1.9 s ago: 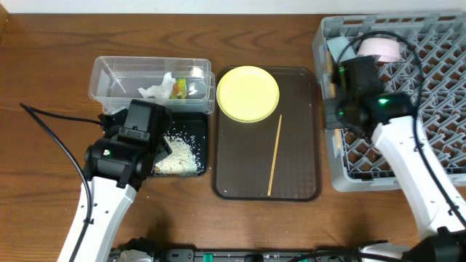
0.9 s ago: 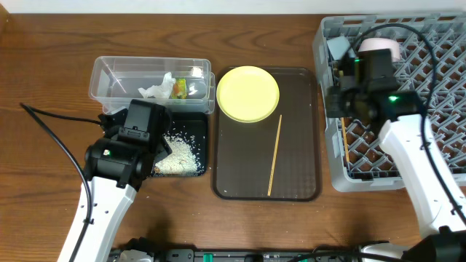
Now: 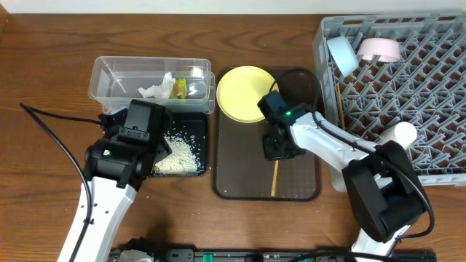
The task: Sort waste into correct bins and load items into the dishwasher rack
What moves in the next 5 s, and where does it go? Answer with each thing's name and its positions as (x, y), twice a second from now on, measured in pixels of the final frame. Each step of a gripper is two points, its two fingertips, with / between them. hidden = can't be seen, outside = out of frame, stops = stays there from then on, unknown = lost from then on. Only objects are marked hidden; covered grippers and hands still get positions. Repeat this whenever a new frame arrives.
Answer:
wooden chopstick: (277, 156) (301, 132) (354, 103) (344, 119) stops
yellow plate: (248, 94) (248, 94) (248, 94) (248, 94) (248, 94) (251, 94) (270, 97) (358, 63) (384, 84) (382, 93) (377, 96)
robot's left gripper: (123, 159)/(153, 142) (123, 159)/(153, 142) (123, 159)/(153, 142) (123, 159)/(153, 142) (123, 158)/(153, 142) (123, 158)/(153, 142) (123, 159)/(153, 142) (123, 158)/(153, 142) (123, 158)/(153, 142) (123, 158)/(153, 142) (138, 139)/(170, 131)
robot's right gripper: (276, 155)/(280, 155) (303, 133)/(303, 133) (354, 103)/(354, 103) (340, 99)/(348, 98) (284, 82)/(296, 80) (276, 106)/(280, 107) (294, 101)/(294, 101) (413, 51)/(413, 51) (433, 75)/(433, 75) (399, 80)/(419, 80) (353, 81)/(379, 82)

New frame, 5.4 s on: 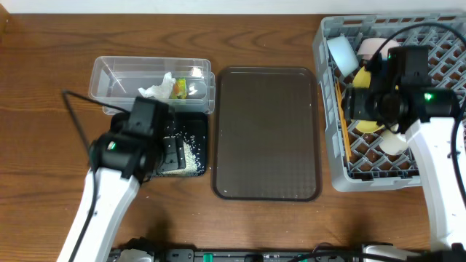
robot's left gripper: (146, 157)/(178, 154) (127, 173)/(161, 171) (123, 177)/(158, 175) (123, 177)/(158, 175) (123, 177)/(158, 175) (123, 177)/(158, 175) (123, 177)/(158, 175) (123, 177)/(158, 175) (123, 178)/(158, 176) (117, 156)/(150, 152) (127, 146)/(159, 145)
robot's right gripper: (343, 104)/(371, 106) (347, 143)/(388, 145) (345, 179)/(385, 182) (344, 181)/(384, 184) (346, 177)/(386, 179) (346, 146)/(391, 141) (338, 152)/(379, 146) stops

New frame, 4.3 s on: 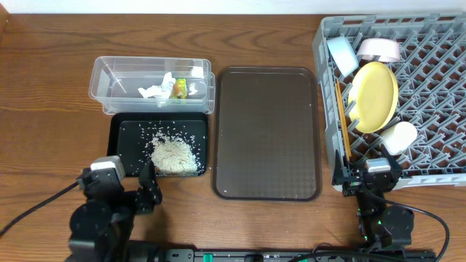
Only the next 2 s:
robot's left gripper: (116, 166)/(151, 162) (122, 147)/(154, 144) (130, 149)/(162, 149) stops

